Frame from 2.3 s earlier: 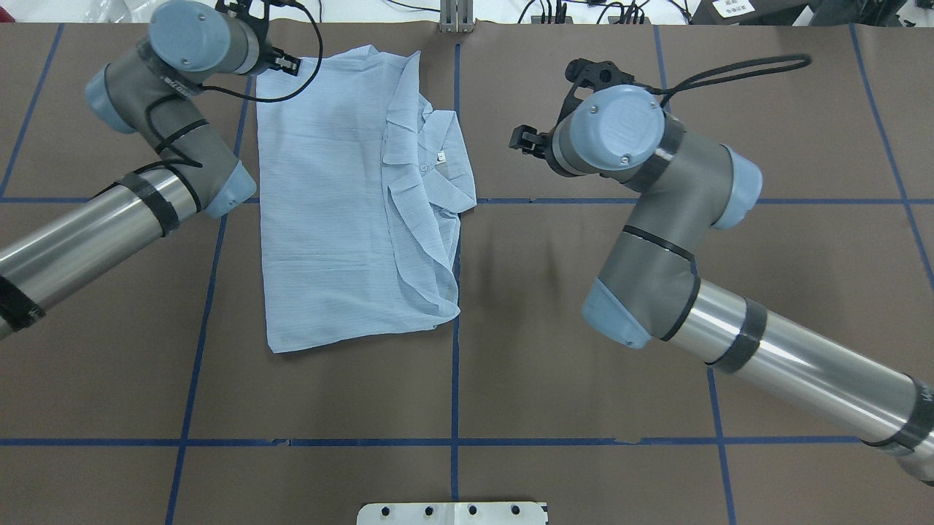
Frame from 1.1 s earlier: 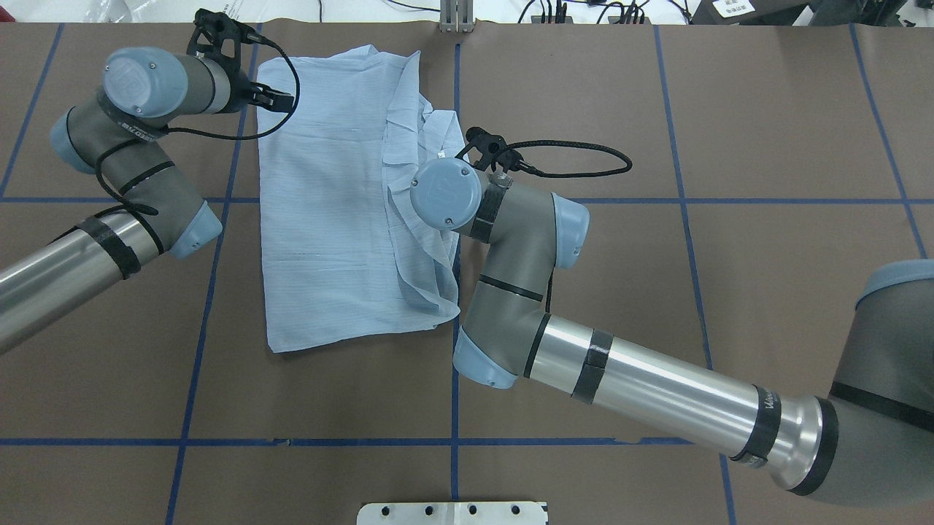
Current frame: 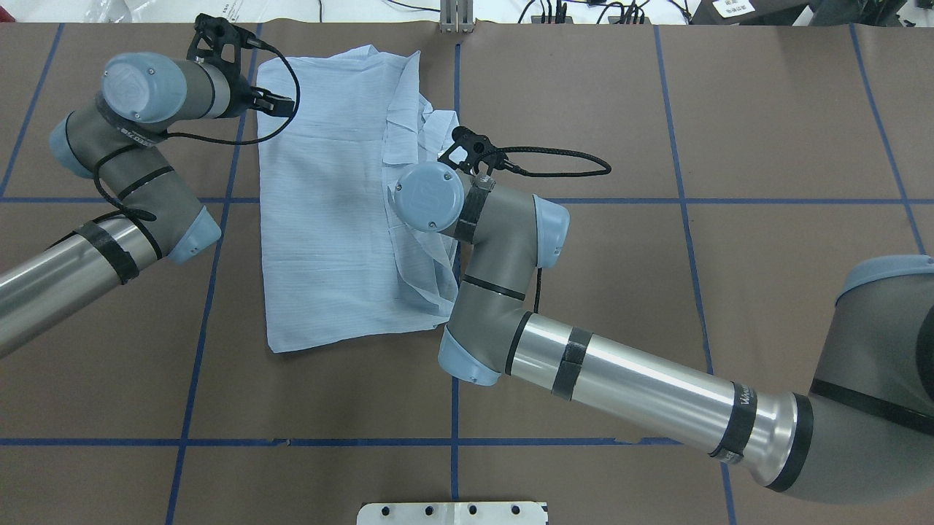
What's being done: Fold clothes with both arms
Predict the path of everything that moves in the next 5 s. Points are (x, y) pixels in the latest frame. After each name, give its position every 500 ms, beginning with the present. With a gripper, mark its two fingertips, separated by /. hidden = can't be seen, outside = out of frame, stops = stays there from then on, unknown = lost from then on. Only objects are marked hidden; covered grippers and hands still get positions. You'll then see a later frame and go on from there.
light blue shirt: (358, 200) (358, 200) (359, 200) (375, 207) (410, 218) (425, 222) stops
robot's right gripper: (452, 197)/(467, 207) (454, 200)/(466, 208) (460, 204)/(460, 204) (487, 210)/(487, 210) (538, 240)/(538, 240) (500, 225)/(518, 232) (447, 243)/(499, 248) (419, 250)/(476, 241) (419, 262)/(475, 251) (436, 296)/(484, 274) (458, 307)/(483, 287)

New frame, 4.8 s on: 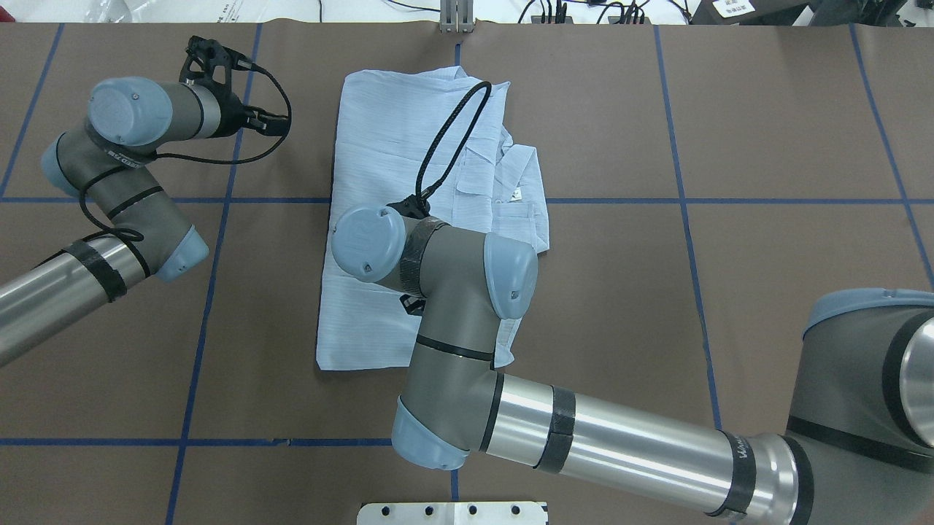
robot's left gripper: (242, 103)/(286, 121) (242, 104)/(286, 122) (242, 104)/(286, 122) (242, 104)/(286, 122) (245, 108)/(289, 126) (242, 112)/(286, 129) (252, 122)/(295, 138) (275, 207)/(320, 215) (323, 327)/(374, 327) (324, 361)/(373, 358) (333, 363)/(375, 360)
robot's right gripper: (449, 303)/(484, 278) (460, 318)/(478, 303) (460, 330)/(476, 315) (472, 323)/(472, 323) (540, 318)/(540, 318) (559, 346)/(573, 340) (523, 303)/(576, 291) (530, 271)/(592, 272) (548, 268)/(606, 275) stops

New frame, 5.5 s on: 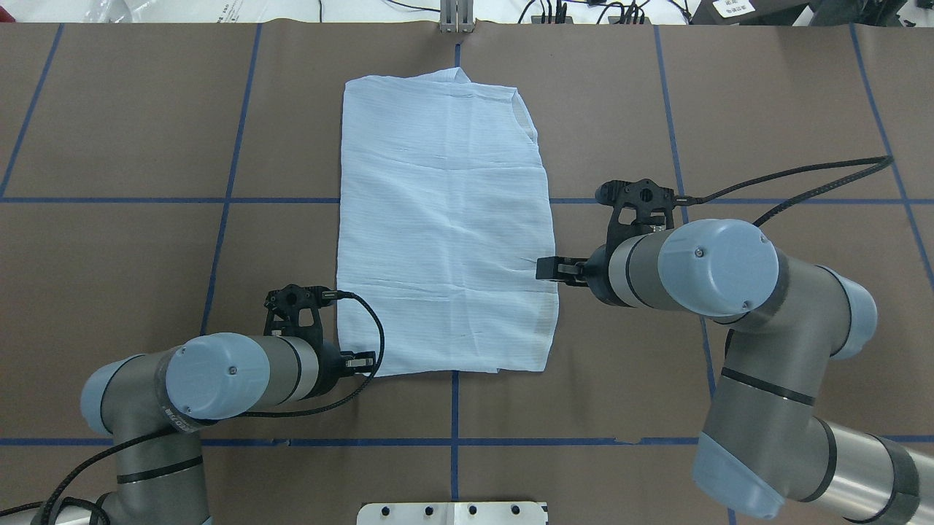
light blue shirt: (444, 226) (444, 226) (444, 226) (444, 226) (444, 226) (444, 226) (444, 226) (444, 226) (445, 228) (450, 252) (454, 303)
robot's left gripper: (349, 362)/(371, 361) (353, 362)/(367, 361) (360, 362)/(361, 361) (361, 361)/(361, 361) (361, 361)/(362, 361) (362, 361)/(362, 361) (362, 361)/(362, 361) (361, 361)/(362, 361) (367, 360)/(368, 360) (377, 372)/(378, 372) (379, 446)/(380, 446)
robot's right gripper: (549, 273)/(606, 280) (543, 286)/(600, 294) (515, 338)/(565, 365) (486, 355)/(524, 390) (475, 351)/(508, 386) (468, 350)/(499, 383) (475, 355)/(491, 373) (480, 361)/(481, 362) (483, 351)/(483, 352) (499, 379)/(499, 379) (512, 434)/(512, 435)

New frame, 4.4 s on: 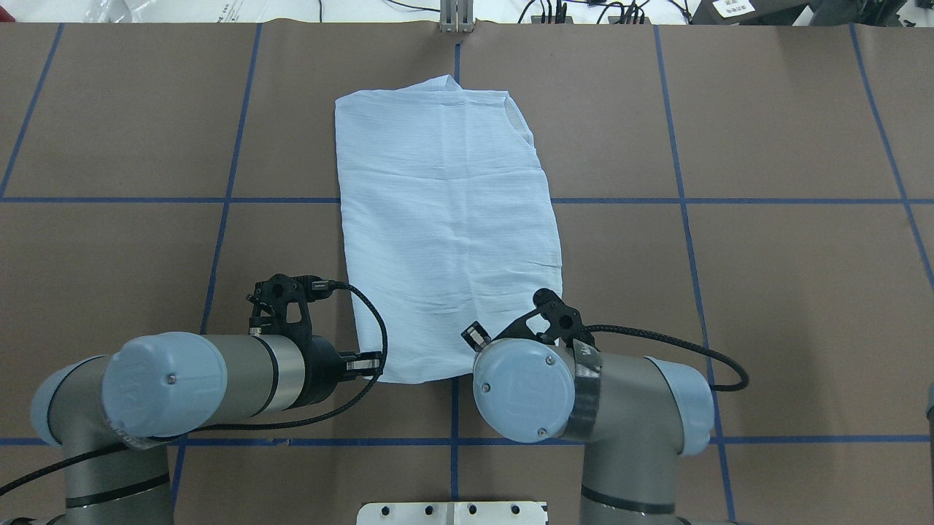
light blue shirt: (448, 233) (455, 300) (451, 309) (449, 288) (447, 269) (445, 252) (442, 242) stops
robot's left gripper: (375, 363)/(375, 363) (383, 434)/(383, 434) (378, 428)/(379, 428) (373, 316)/(374, 316) (355, 200)/(355, 200) (358, 175)/(358, 175) (332, 172)/(355, 174) (302, 171)/(351, 182) (297, 172)/(346, 185) (255, 186)/(303, 205) (127, 166)/(170, 197)
robot's right gripper: (496, 362)/(496, 363) (509, 430)/(509, 431) (510, 393)/(510, 394) (490, 300)/(490, 301) (470, 229)/(471, 230) (469, 187)/(469, 187) (451, 152)/(472, 163) (439, 139)/(487, 163) (449, 152)/(499, 170) (554, 143)/(609, 151) (722, 123)/(780, 118)

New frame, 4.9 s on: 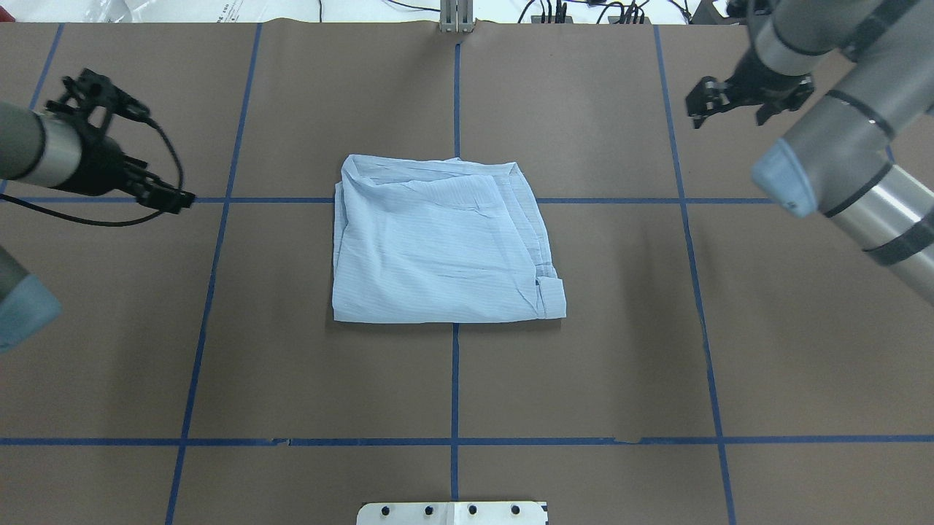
robot's left gripper: (151, 171)/(195, 200) outside/(36, 187) outside outside outside outside outside outside outside outside outside
robot's right gripper: (695, 125)/(753, 121) (889, 142)/outside outside outside outside outside outside outside outside outside outside

